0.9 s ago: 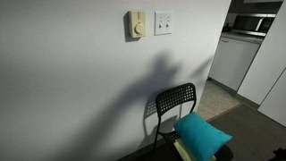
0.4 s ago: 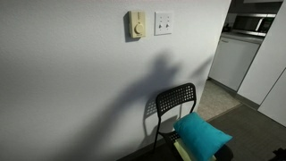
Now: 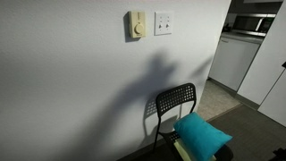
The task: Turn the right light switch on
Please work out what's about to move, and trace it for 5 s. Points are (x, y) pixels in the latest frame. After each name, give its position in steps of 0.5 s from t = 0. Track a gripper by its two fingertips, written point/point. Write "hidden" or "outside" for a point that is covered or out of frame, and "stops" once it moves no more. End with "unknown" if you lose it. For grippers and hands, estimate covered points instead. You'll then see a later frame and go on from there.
gripper: outside (265, 55)/(262, 65) (232, 49)/(236, 61) (208, 41)/(216, 53) (208, 41)/(215, 53) (200, 39)/(207, 51) (184, 39)/(193, 51) (179, 36)/(188, 48) (176, 33)/(186, 45) (171, 33)/(180, 45) (168, 28)/(179, 40)

